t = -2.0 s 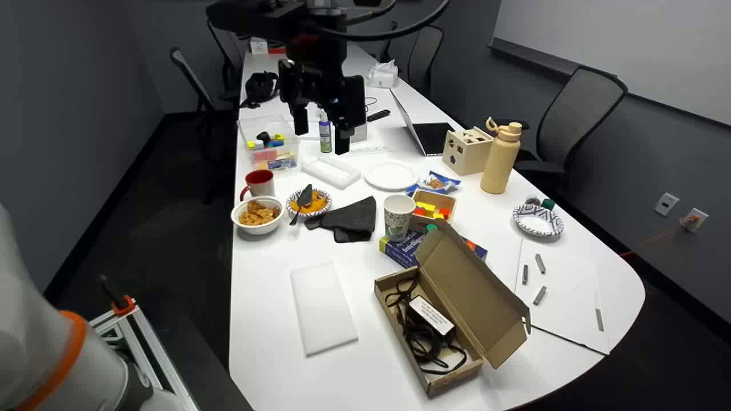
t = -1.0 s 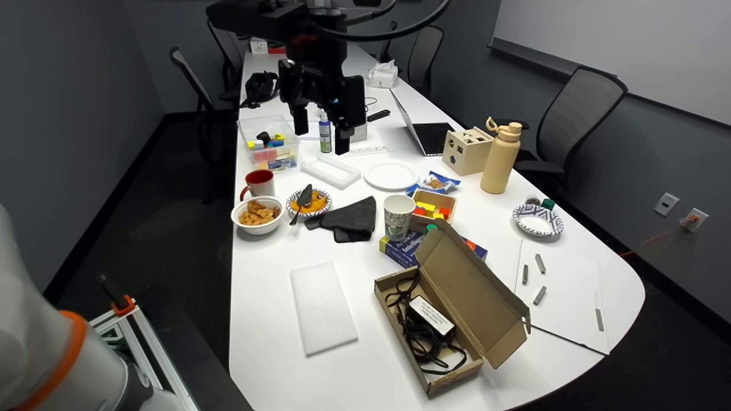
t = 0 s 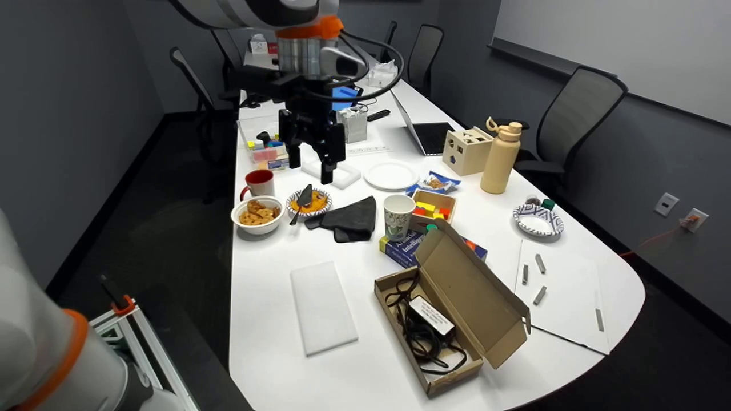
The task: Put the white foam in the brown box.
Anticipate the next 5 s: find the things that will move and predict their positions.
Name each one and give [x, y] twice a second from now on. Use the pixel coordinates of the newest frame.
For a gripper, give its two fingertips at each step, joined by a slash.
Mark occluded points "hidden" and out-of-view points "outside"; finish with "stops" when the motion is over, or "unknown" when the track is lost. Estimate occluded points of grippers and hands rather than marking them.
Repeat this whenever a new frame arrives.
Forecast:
white foam sheet: [322, 306] [322, 306] [322, 306] [322, 306] [322, 306] [322, 306] [322, 306] [326, 308] [334, 311] [338, 302] [339, 285]
gripper: [327, 183]/[297, 169] [319, 217]/[300, 202] [332, 247]/[316, 230] [339, 265]/[324, 248] [331, 270]/[317, 254] [329, 274]/[315, 260] [328, 277]/[314, 264] [326, 277]/[315, 266] [323, 276]/[320, 272] [326, 275]/[326, 274] [336, 257]/[336, 257]

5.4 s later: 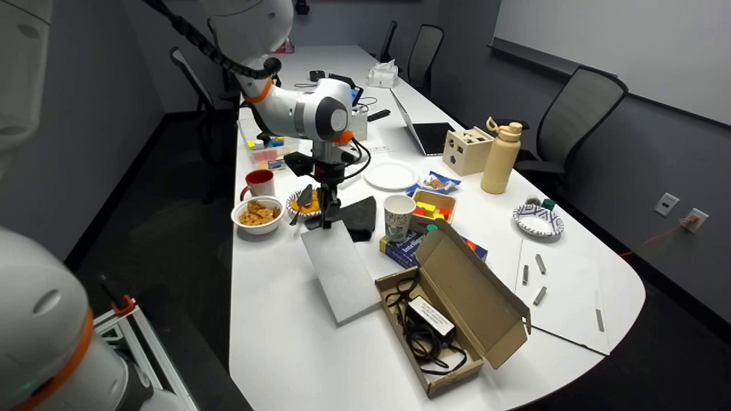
white foam sheet: [340, 271] [356, 269] [372, 267] [393, 277] [414, 290] [425, 298] [424, 309] [426, 318] [427, 318] stops
gripper: [328, 228]/[327, 227] [320, 206]/[320, 205] [352, 213]/[352, 212] [379, 228]/[379, 228] [394, 243]/[394, 243] [403, 251]/[402, 250] [401, 261]/[401, 261] [407, 268]/[406, 267] [410, 264]/[410, 264] [409, 265]/[406, 262] [414, 267]/[404, 258]

